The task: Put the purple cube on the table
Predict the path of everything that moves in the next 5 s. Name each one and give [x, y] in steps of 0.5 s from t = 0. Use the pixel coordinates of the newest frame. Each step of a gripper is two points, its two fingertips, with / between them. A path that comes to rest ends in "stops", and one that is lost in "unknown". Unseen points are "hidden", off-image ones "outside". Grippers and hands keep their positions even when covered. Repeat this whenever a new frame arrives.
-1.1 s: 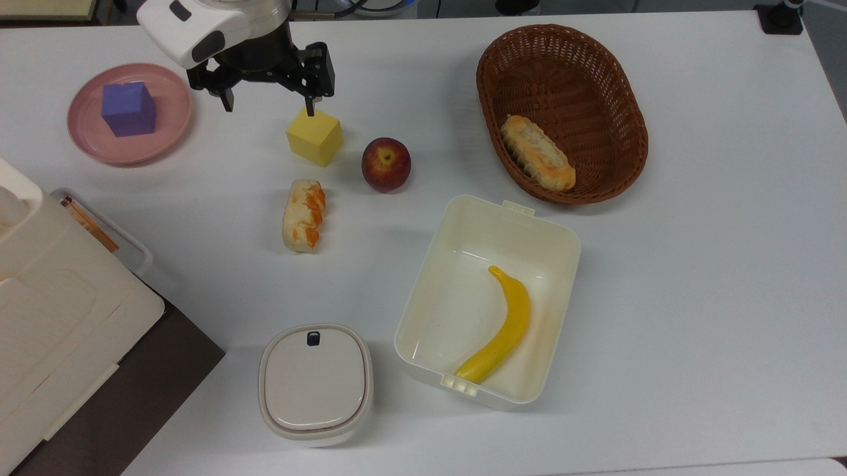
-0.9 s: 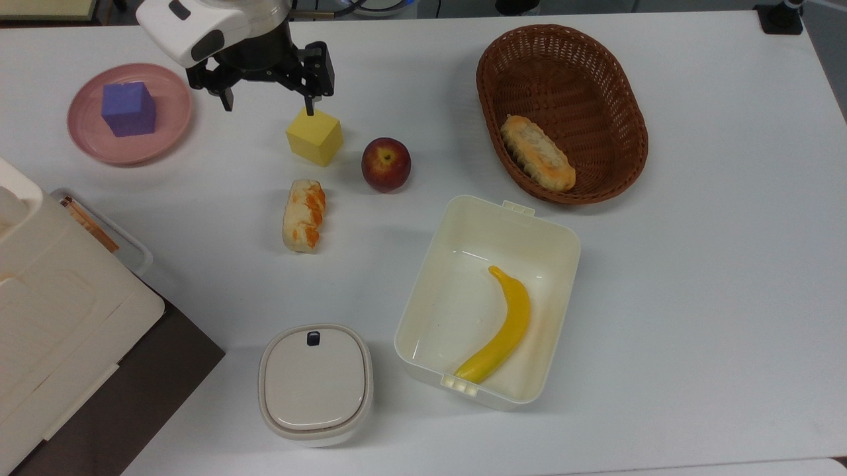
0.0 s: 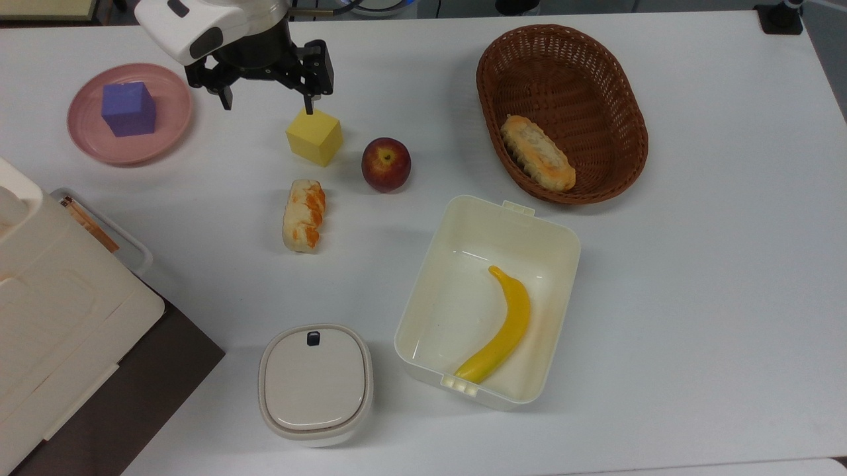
purple cube: [128, 108] [128, 108] [128, 108] [128, 108] [128, 108] [128, 108] [128, 108] [129, 108] [131, 109] [137, 117] [185, 136]
gripper: [231, 102]/[306, 105] [225, 92]/[301, 95] [170, 51]/[244, 57] [100, 22]/[170, 25] [66, 23]/[128, 16] [66, 62]/[125, 55] [82, 91]/[137, 83] [93, 102]/[147, 95] [108, 103]/[140, 99] [106, 105]/[138, 101] [163, 128]/[196, 124]

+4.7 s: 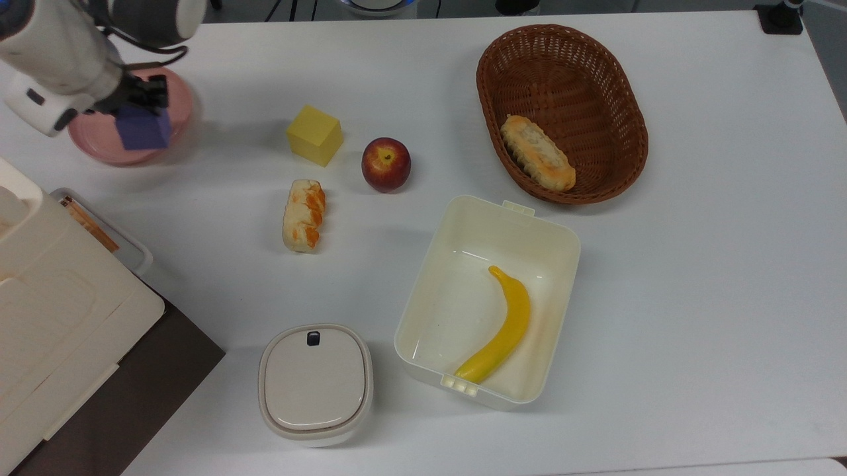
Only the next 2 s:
purple cube: [143, 123] [220, 147] [256, 164] [273, 172] [273, 172]
gripper: [120, 112]/[154, 109] [200, 135]/[233, 130] [230, 138]/[291, 128] [221, 103]/[291, 92] [238, 88]/[310, 85]

